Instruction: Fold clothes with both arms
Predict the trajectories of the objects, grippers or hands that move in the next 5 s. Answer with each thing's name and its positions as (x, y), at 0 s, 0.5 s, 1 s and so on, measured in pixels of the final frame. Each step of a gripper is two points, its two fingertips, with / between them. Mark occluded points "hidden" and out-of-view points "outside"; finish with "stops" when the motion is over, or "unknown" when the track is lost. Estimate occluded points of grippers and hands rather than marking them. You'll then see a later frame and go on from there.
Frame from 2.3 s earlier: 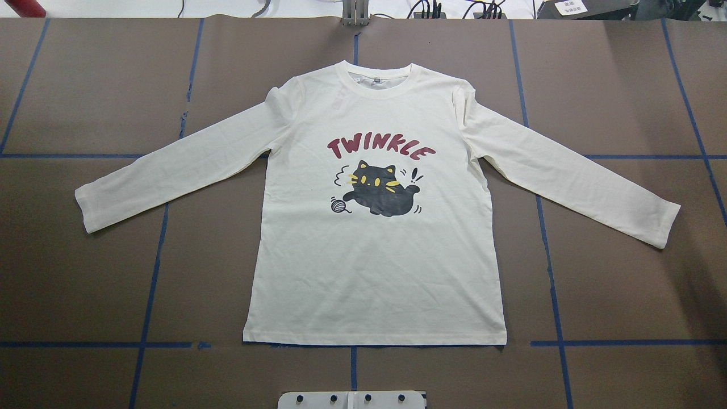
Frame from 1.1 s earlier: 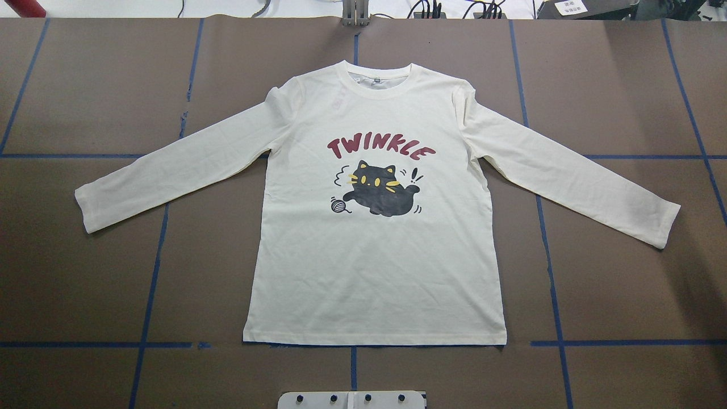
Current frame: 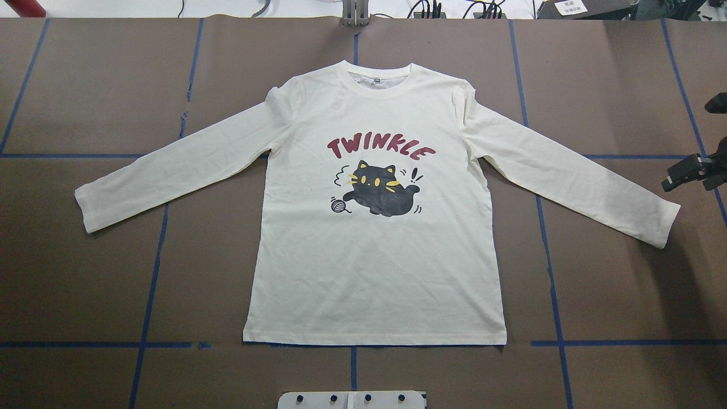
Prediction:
cream long-sleeve cat shirt: (376, 204) (376, 204) (376, 204) (376, 204) (376, 204) (376, 204) (375, 204) (367, 203) (357, 205) stops
robot's right gripper: (666, 189)/(705, 187) (651, 195)/(688, 193) (650, 199)/(688, 197) (648, 202)/(686, 201) (650, 206)/(686, 205) (661, 211)/(676, 211) (652, 193)/(653, 193) (528, 141)/(529, 141) (349, 118)/(350, 118) (255, 156)/(277, 164) (262, 143)/(304, 163)

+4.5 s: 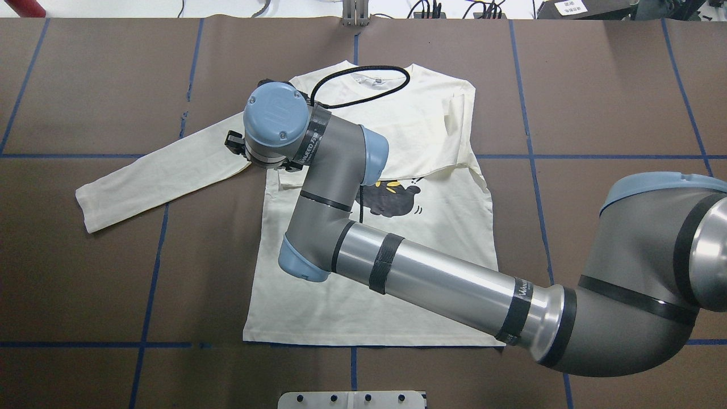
cream long-sleeve cat shirt: (353, 207) (353, 207) (353, 207) (353, 207) (354, 207) (356, 207) (363, 207) (372, 208) stops
robot's left gripper: outside outside (34, 190)/(71, 191) (67, 197)/(98, 199) (84, 197)/(99, 199) (107, 190)/(109, 190) (182, 164)/(184, 164) (373, 165)/(375, 165) (468, 192)/(470, 191) (435, 179)/(469, 164) (325, 172)/(358, 162)
robot's right gripper: (252, 157)/(276, 165) (268, 142)/(310, 163) (395, 147)/(433, 170) (437, 150)/(474, 172) (438, 150)/(476, 173) (444, 150)/(482, 172) (527, 152)/(565, 170) (608, 150)/(646, 162) (625, 146)/(663, 158) (602, 163)/(640, 175) (508, 230)/(548, 245)

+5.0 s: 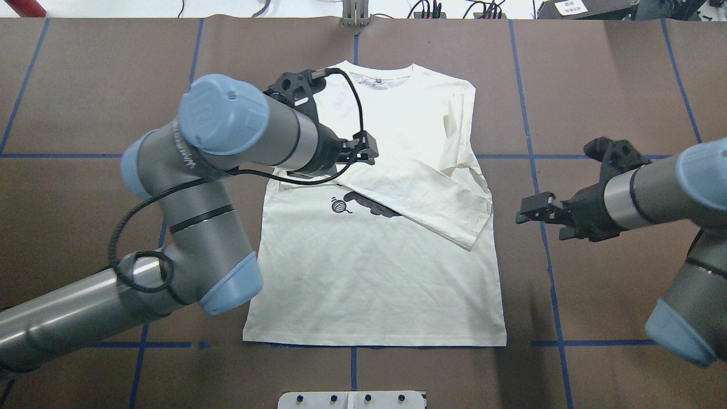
robot's left gripper: (332, 171)/(366, 161) (273, 193)/(301, 186) (266, 197)/(296, 189) (266, 197)/(296, 189) (268, 197)/(299, 188) (274, 235)/(303, 225) (247, 297)/(276, 289) (238, 318)/(266, 311) (234, 331)/(259, 325) (238, 336)/(257, 332) (249, 336)/(250, 335)
robot's right gripper: (515, 223)/(555, 238) (461, 305)/(498, 322) (476, 324)/(510, 341) (483, 329)/(513, 345) (499, 341)/(500, 342) (497, 343)/(498, 344) (493, 345)/(494, 345) (491, 344)/(492, 344) (491, 340)/(492, 341) (492, 337)/(493, 338) (492, 334)/(493, 335)

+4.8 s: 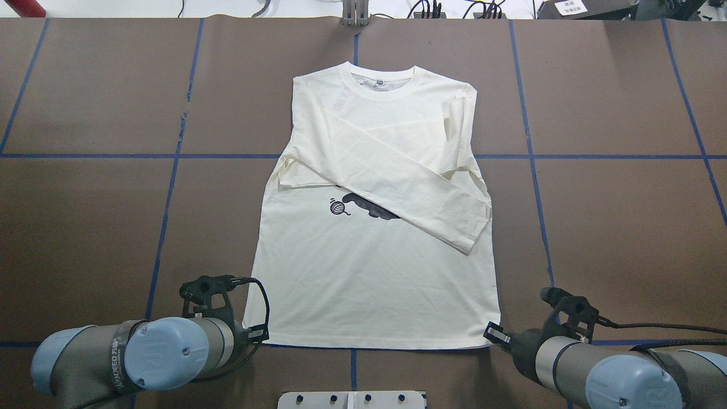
cream long-sleeve cat shirt: (377, 212) (375, 222) (373, 231) (371, 226) (367, 189) (367, 173) (368, 163) (366, 160) stops
robot's left gripper: (248, 335)/(248, 335) (249, 339)/(250, 338) (243, 358)/(245, 358) (238, 328)/(239, 328) (236, 230)/(237, 230) (246, 158)/(247, 158) (253, 127)/(254, 126) (244, 114)/(245, 113) (246, 112)/(247, 112) (242, 112)/(255, 108) (244, 102)/(262, 96)
robot's right gripper: (492, 335)/(493, 336) (493, 334)/(494, 334) (508, 343)/(509, 344) (504, 308)/(505, 309) (474, 214)/(475, 215) (477, 146)/(478, 147) (473, 112)/(474, 112) (473, 105)/(474, 105) (472, 107)/(473, 108) (459, 103)/(472, 109) (465, 142)/(485, 152)

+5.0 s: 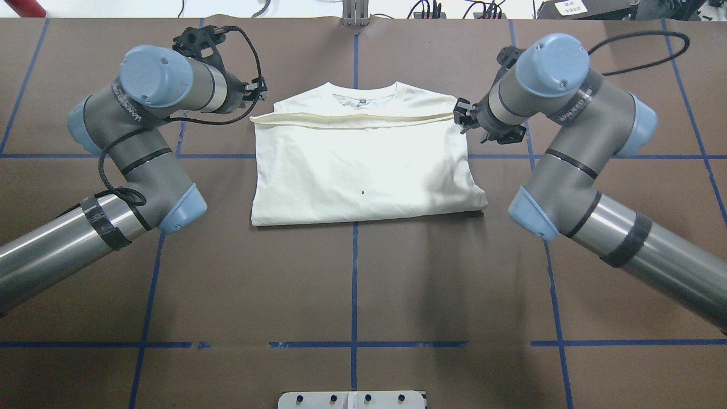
cream long-sleeve cat shirt: (365, 157) (365, 157) (365, 157) (365, 157) (365, 157) (377, 174) (436, 260) (450, 281) stops
robot's left gripper: (244, 103)/(262, 97) (238, 96)/(255, 90) (236, 94)/(253, 88) (236, 92)/(254, 86) (235, 92)/(253, 86) (238, 94)/(256, 87) (251, 98)/(269, 89) (285, 160)/(308, 146) (304, 245)/(327, 229) (310, 277)/(333, 261) (313, 271)/(335, 256)
robot's right gripper: (464, 136)/(483, 145) (468, 186)/(490, 199) (470, 191)/(492, 203) (472, 195)/(490, 205) (480, 201)/(480, 201) (503, 250)/(504, 250) (524, 401)/(525, 402) (495, 373)/(538, 390) (495, 270)/(539, 297) (497, 256)/(540, 283) (499, 250)/(541, 278)

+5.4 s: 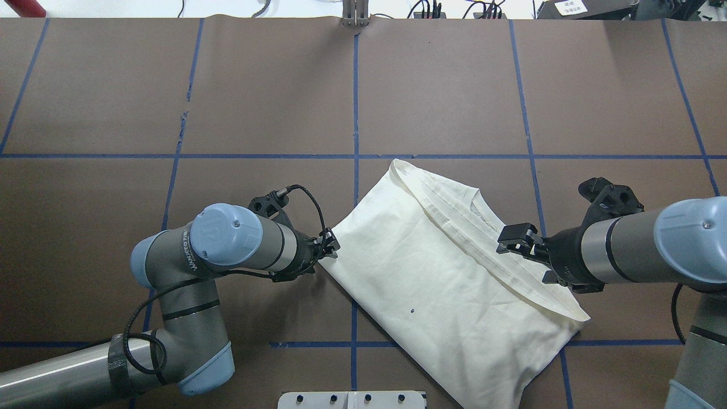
cream long-sleeve cat shirt: (450, 281) (451, 281) (419, 247) (381, 208) (356, 182) (356, 182) (356, 182) (360, 184) stops
robot's left gripper: (315, 267)/(335, 254) (323, 259)/(327, 257) (304, 204)/(305, 204) (300, 93)/(301, 93) (280, 100)/(296, 88) (260, 120)/(284, 103) stops
robot's right gripper: (500, 249)/(542, 276) (500, 249)/(542, 276) (498, 249)/(540, 276) (483, 247)/(525, 274) (448, 236)/(487, 260) (392, 234)/(434, 246) (395, 256)/(437, 253) (433, 262)/(475, 253) (441, 265)/(484, 255) (411, 262)/(453, 273) (416, 269)/(441, 284)

